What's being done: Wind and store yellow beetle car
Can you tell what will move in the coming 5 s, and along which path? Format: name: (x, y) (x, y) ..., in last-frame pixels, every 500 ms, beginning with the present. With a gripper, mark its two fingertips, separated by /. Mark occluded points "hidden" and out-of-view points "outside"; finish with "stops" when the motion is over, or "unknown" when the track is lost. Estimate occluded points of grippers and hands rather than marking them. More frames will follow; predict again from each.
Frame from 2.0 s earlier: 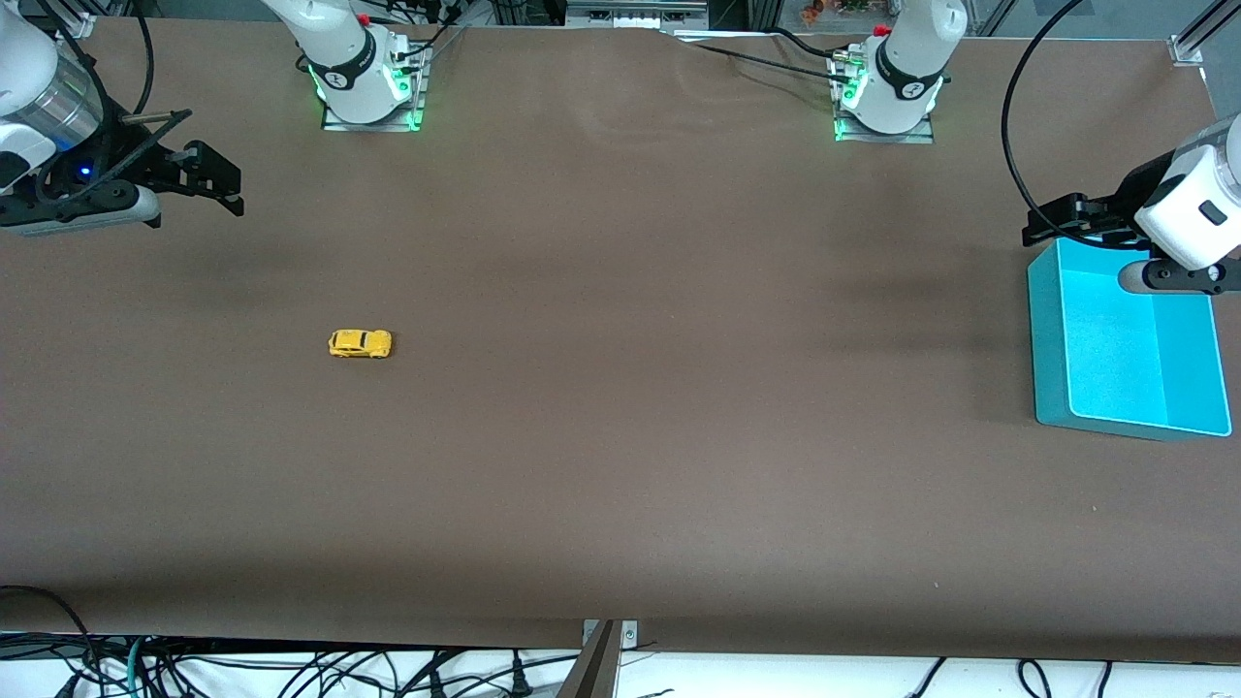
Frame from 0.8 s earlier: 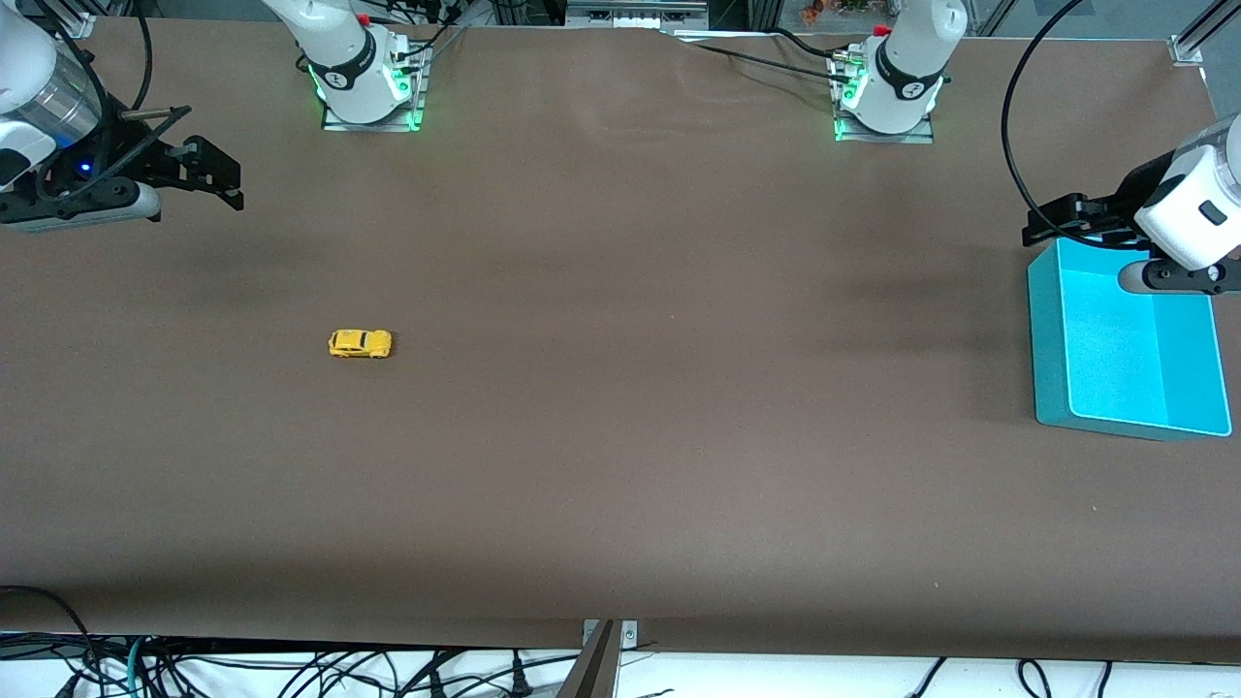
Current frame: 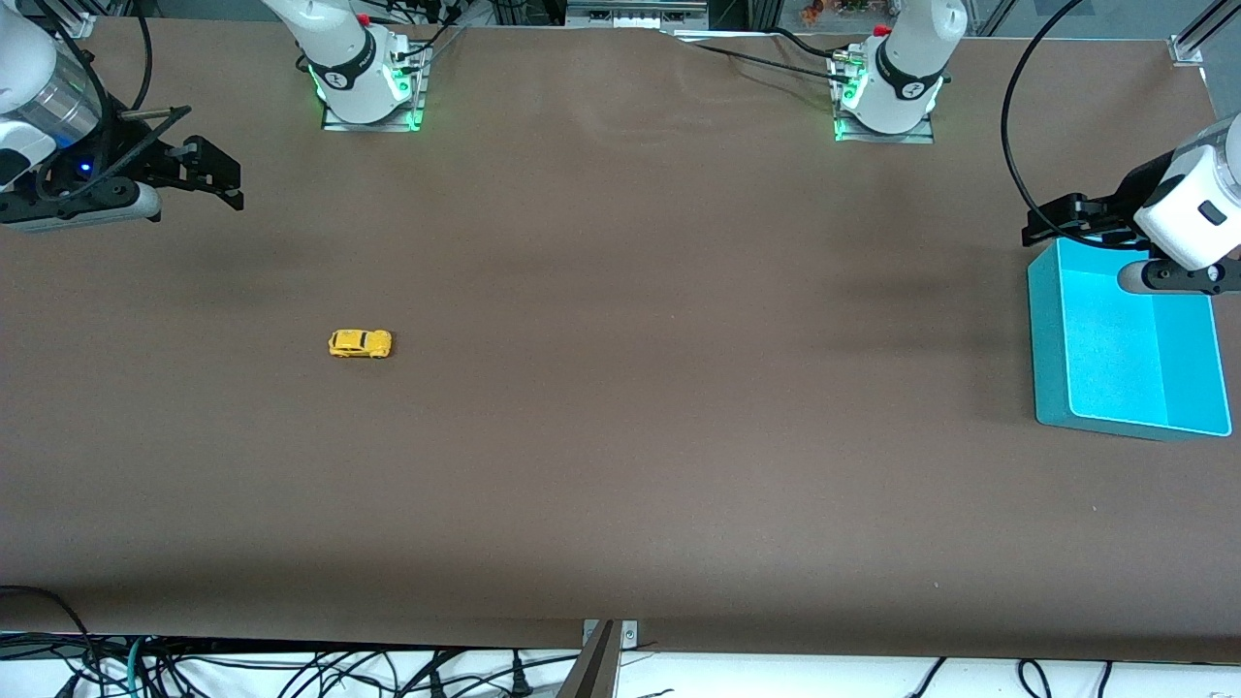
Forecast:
robot's right gripper: (162, 215)/(238, 205) (162, 215)/(238, 204) (162, 215)/(238, 204) (169, 217)/(244, 204) (218, 267)/(283, 242) (281, 313)/(325, 270) (323, 346)/(346, 297) (342, 366)/(354, 318) (349, 355)/(354, 334) stops

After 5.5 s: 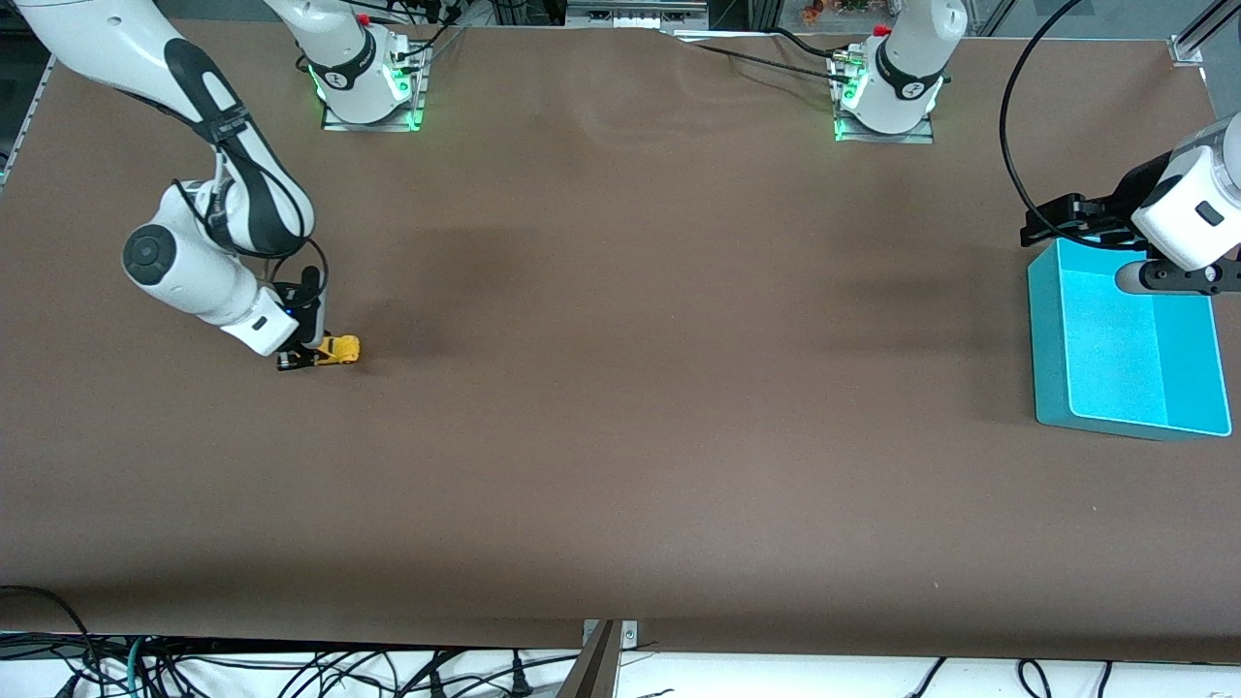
yellow beetle toy car: (330, 349) (277, 353) (257, 355) (293, 351) (484, 344) (704, 335) (890, 325) (979, 320) (987, 320) (994, 320) (997, 320)
robot's left gripper: (1027, 240)/(1100, 242) (1027, 240)/(1100, 242) (1027, 240)/(1100, 242) (1027, 240)/(1100, 242) (1027, 240)/(1100, 242) (1025, 239)/(1097, 242) (1011, 240)/(1083, 245) (974, 226)/(1043, 239) (989, 227)/(1036, 271) (983, 253)/(1006, 306) (989, 264)/(1005, 314)
robot's right gripper: (321, 356)/(322, 338) (266, 358)/(268, 339) (243, 359)/(245, 341) (248, 366)/(251, 329) (238, 384)/(242, 332) (176, 338)/(203, 278) (145, 291)/(204, 241) (143, 253)/(216, 226) (140, 238)/(214, 222) (144, 237)/(219, 222) (170, 236)/(244, 221)

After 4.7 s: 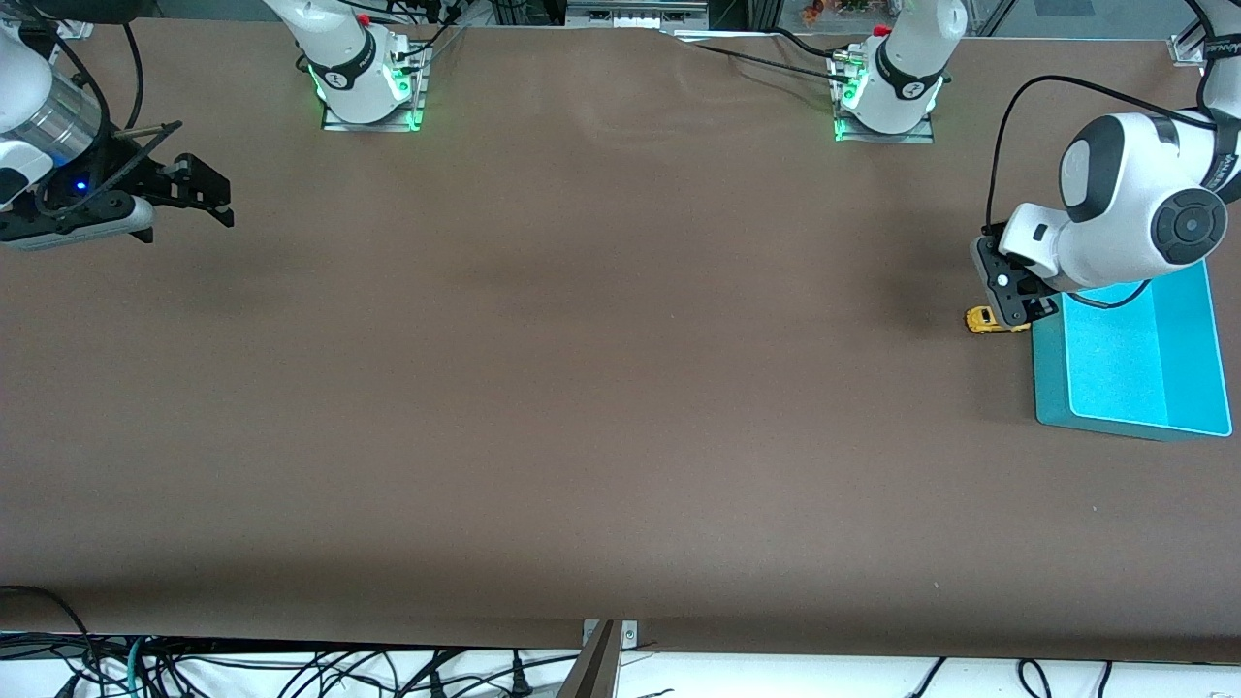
yellow beetle toy car: (997, 320) (997, 320) (997, 320) (997, 320) (995, 316) (997, 312) (1010, 313) (1054, 321) (1099, 325) (1114, 324) (1098, 330)
robot's left gripper: (981, 255)/(1000, 307) (987, 266)/(1002, 315) (990, 280)/(1002, 327) (989, 287)/(1000, 333) (988, 295)/(998, 334) (990, 306)/(994, 328) (998, 303)/(1000, 326) (1055, 315)/(1057, 342) (1100, 314)/(1104, 340) (1113, 317)/(1115, 341) (1088, 324)/(1089, 346)

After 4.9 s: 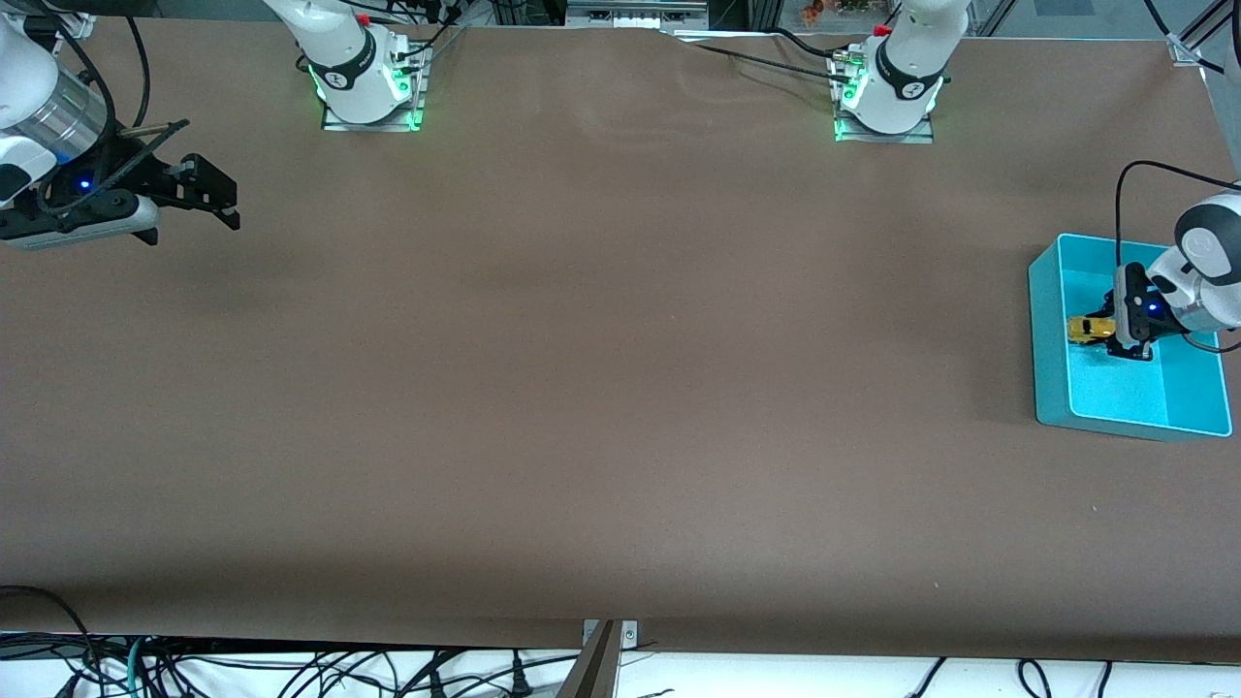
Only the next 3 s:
robot's left gripper: (1089, 323)/(1090, 346) (1090, 324)/(1092, 355) (1119, 327)/(1125, 380) (1096, 298)/(1128, 359) (1004, 268)/(1064, 316) (1002, 270)/(1078, 281) (1012, 255)/(1088, 260)

